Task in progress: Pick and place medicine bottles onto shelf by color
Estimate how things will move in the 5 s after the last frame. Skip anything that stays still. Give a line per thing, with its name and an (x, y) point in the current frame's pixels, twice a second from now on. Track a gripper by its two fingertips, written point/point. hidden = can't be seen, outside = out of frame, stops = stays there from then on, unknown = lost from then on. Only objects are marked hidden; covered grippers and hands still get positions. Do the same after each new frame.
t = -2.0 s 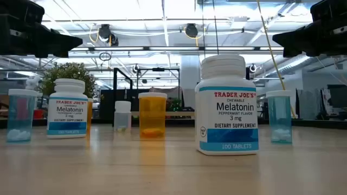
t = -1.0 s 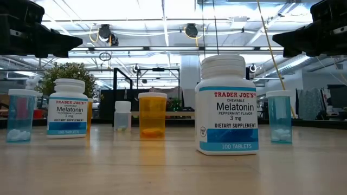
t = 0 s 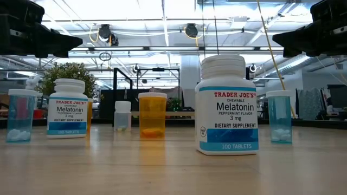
robot's right gripper: (274, 48)/(274, 48) (274, 48)/(274, 48) (274, 48)/(274, 48) (274, 48)/(274, 48) (274, 48)/(274, 48) (274, 48)/(274, 48) (274, 47)/(274, 47) (274, 47)/(274, 47) outside outside outside

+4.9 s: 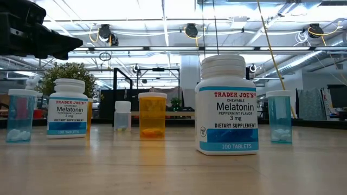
robot's left gripper: (82, 43)/(80, 42) (82, 27)/(80, 25) outside outside outside (141, 10)/(140, 8) (143, 23)/(142, 21) (143, 41)/(143, 39) (142, 36)/(142, 34) (125, 38)/(125, 32) (129, 75)/(130, 72)
robot's right gripper: outside outside (248, 2)/(248, 2) (247, 20)/(247, 20) (247, 28)/(247, 28) (247, 29)/(247, 29) (246, 28)/(246, 28) (246, 28)/(246, 28) (246, 28)/(246, 28) (241, 32)/(241, 32) (241, 33)/(241, 33)

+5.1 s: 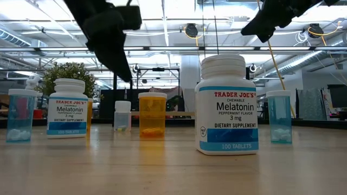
small clear bottle with white cap: (123, 116) (123, 116) (126, 119) (129, 122) (132, 125) (135, 124) (135, 124) (135, 124) (135, 124) (134, 123) (132, 123)
robot's left gripper: (129, 82)/(131, 80) (129, 91)/(132, 90) (127, 103)/(129, 105) (127, 103)/(129, 103) (133, 104)/(136, 101) (139, 111)/(144, 109) (141, 118)/(147, 116) (144, 115)/(147, 117) (144, 116)/(145, 118) (141, 119)/(141, 121) (140, 128)/(140, 131)

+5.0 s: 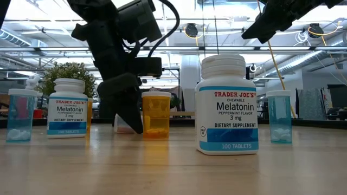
small clear bottle with white cap: (132, 123) (137, 108) (139, 116) (142, 123) (142, 123) (141, 123) (140, 122) (146, 95) (169, 27) hidden hidden
robot's left gripper: (140, 128)/(140, 131) (149, 102)/(147, 103) (155, 41)/(155, 39) (144, 80)/(143, 79) (143, 108)/(142, 110) (144, 127)/(143, 130) (145, 126)/(143, 129) (153, 98)/(152, 99) (178, 27)/(179, 22) outside outside
robot's right gripper: (243, 37)/(243, 37) (243, 38)/(243, 38) (242, 36)/(242, 36) (242, 36)/(242, 36) (242, 36)/(242, 36) (242, 36)/(242, 36) (242, 36)/(242, 36) (236, 35)/(236, 35) (218, 20)/(218, 20) (202, 1)/(201, 4) outside

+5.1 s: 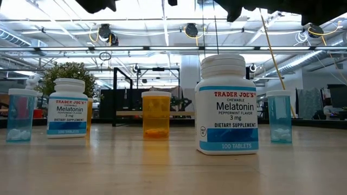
small clear bottle with white cap: hidden hidden hidden (209, 6) (208, 14) (206, 24) (205, 31) (205, 31) (206, 26) (209, 1) (207, 1)
robot's left gripper: outside outside outside outside (191, 1)/outside (192, 6)/outside (197, 23)/(210, 12) (202, 35)/(214, 28) (208, 30)/(213, 25) outside outside
robot's right gripper: outside outside outside (207, 6)/(203, 16) (204, 34)/(205, 39) (203, 42)/(204, 47) (202, 41)/(204, 45) (202, 41)/(204, 45) (203, 40)/(204, 45) (216, 5)/(206, 24) outside/(201, 13)

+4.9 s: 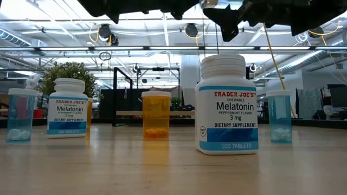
small clear bottle with white cap: (208, 1) (206, 1) (208, 0) (208, 1) (205, 4) (212, 14) (219, 22) (214, 15) (211, 9) stops
robot's left gripper: outside outside outside outside (210, 0)/outside (202, 2)/outside (198, 1)/outside (199, 6)/outside (208, 4)/outside (211, 1)/outside (212, 3)/outside
robot's right gripper: outside/(203, 12) outside/(196, 13) outside/(198, 1) outside/(200, 1) outside/(200, 9) (205, 20)/(208, 23) (213, 29)/(218, 30) (207, 16)/(211, 21) stops

